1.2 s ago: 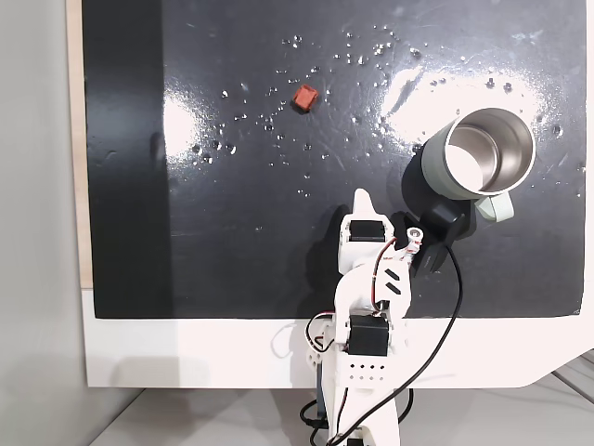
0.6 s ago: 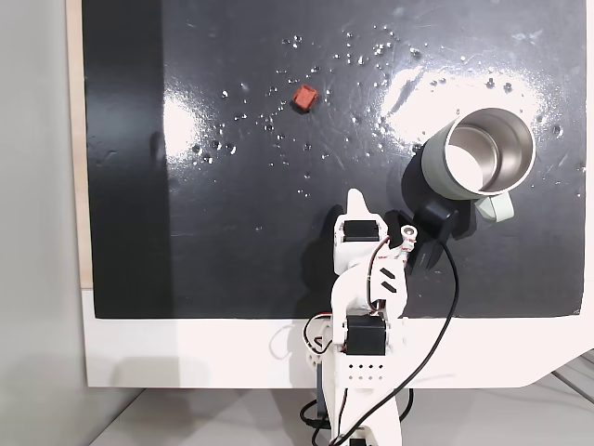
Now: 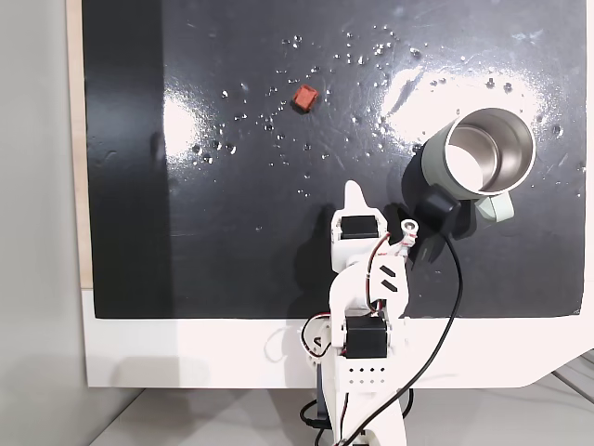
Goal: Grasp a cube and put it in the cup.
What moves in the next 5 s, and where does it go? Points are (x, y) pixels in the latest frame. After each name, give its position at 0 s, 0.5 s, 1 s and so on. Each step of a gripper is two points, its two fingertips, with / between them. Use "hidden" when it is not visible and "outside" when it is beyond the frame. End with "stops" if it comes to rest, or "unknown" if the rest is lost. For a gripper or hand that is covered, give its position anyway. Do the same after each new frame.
gripper: (353, 184)/(353, 184) (347, 152)/(347, 152) (355, 125)/(355, 125) (322, 109)/(322, 109) (312, 117)/(312, 117) (337, 110)/(337, 110) (356, 85)/(356, 85) (337, 81)/(337, 81) (316, 85)/(316, 85) (311, 85)/(311, 85) (312, 90)/(294, 69)

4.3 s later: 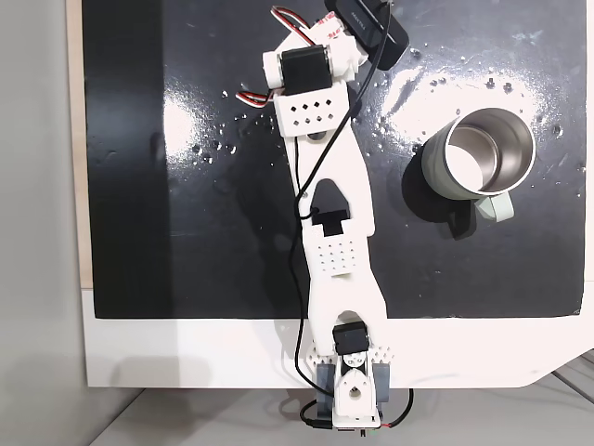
small red cube: hidden hidden hidden hidden hidden hidden hidden hidden (438, 40) (530, 141) (507, 164)
gripper: (310, 84)/(310, 84) (311, 86)/(297, 69) (317, 98)/(299, 78) (326, 111)/(310, 91) (318, 111)/(302, 92) (317, 110)/(313, 105) (309, 66)/(304, 58) (319, 35)/(314, 25) (486, 45)/(489, 33) (559, 158)/(565, 147) (512, 174)/(515, 164)

